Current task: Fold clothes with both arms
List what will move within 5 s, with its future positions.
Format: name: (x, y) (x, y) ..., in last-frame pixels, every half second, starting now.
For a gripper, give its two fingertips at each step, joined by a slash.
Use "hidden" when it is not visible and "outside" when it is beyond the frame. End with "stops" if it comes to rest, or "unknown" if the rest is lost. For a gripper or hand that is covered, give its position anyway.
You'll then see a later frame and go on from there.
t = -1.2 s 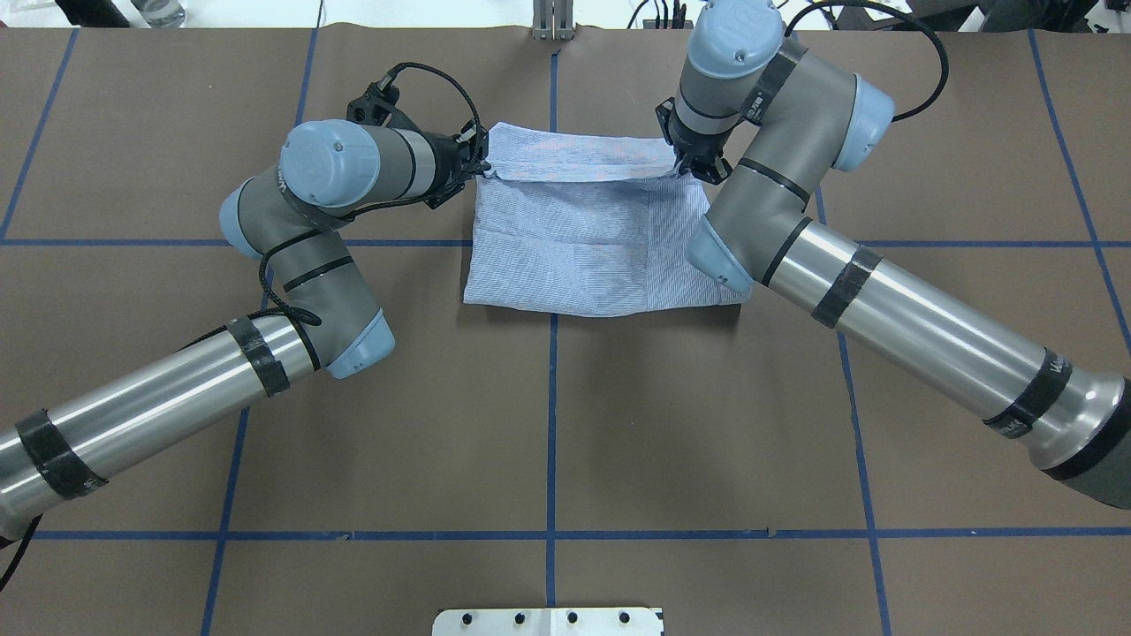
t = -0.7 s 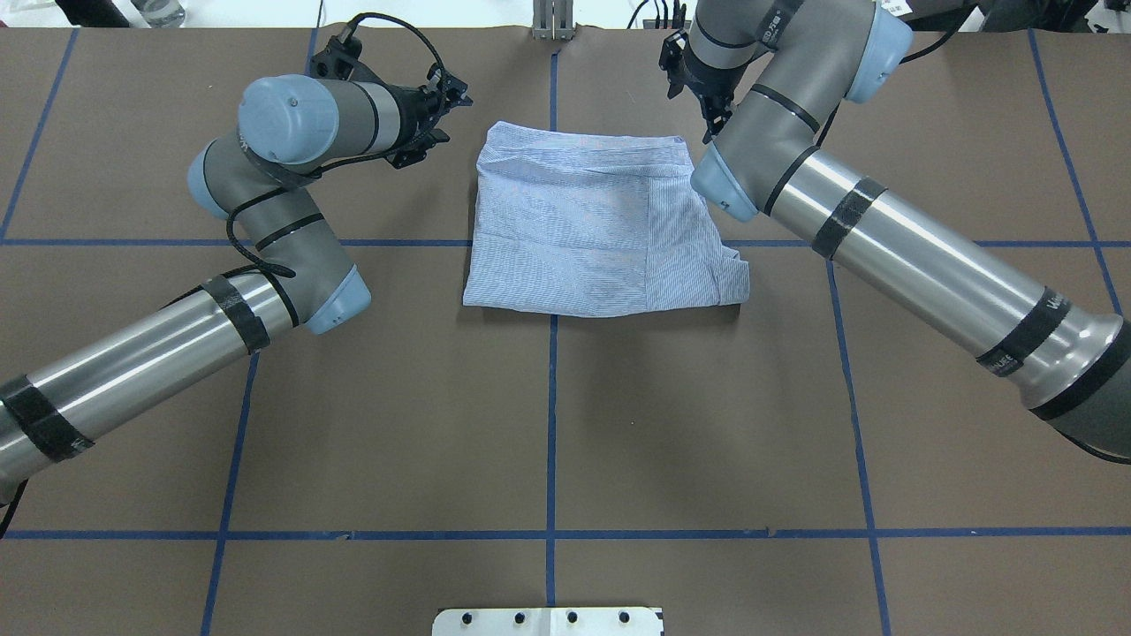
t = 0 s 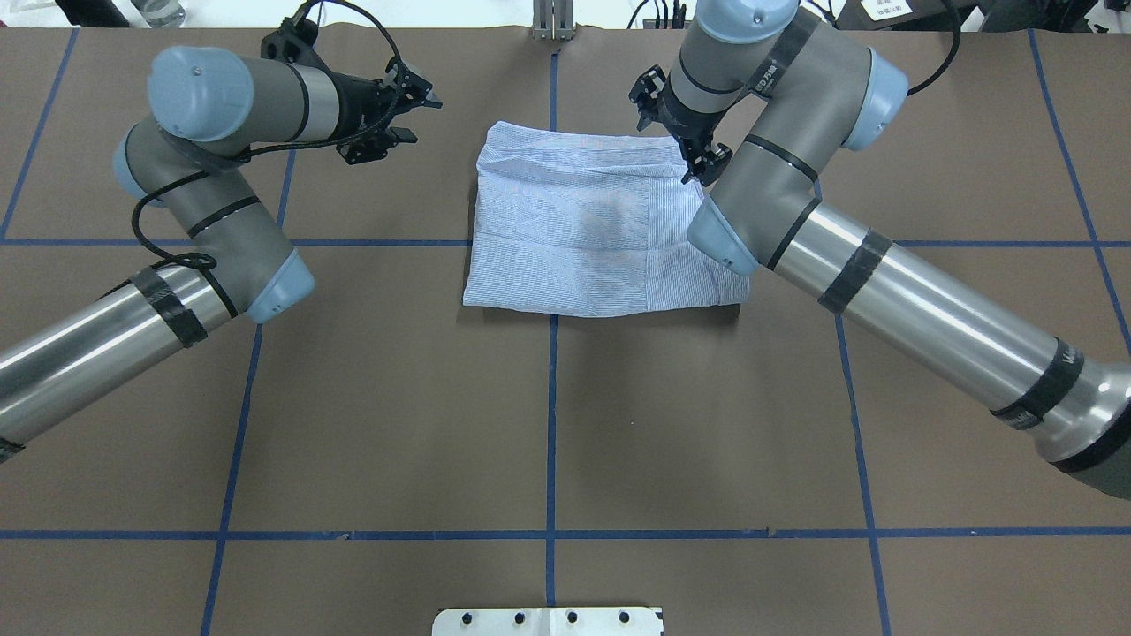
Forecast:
robot's left gripper: (414, 135)/(437, 103) (340, 141)/(365, 112) (234, 168)/(264, 152) (88, 203)/(121, 208) outside/(27, 244) outside outside outside outside outside outside
robot's right gripper: (645, 131)/(686, 179) (633, 196)/(678, 242) (684, 226)/(736, 267) (794, 256)/(856, 282) (952, 269)/(1021, 274) (1085, 295)/outside (1123, 300)/outside outside outside outside outside

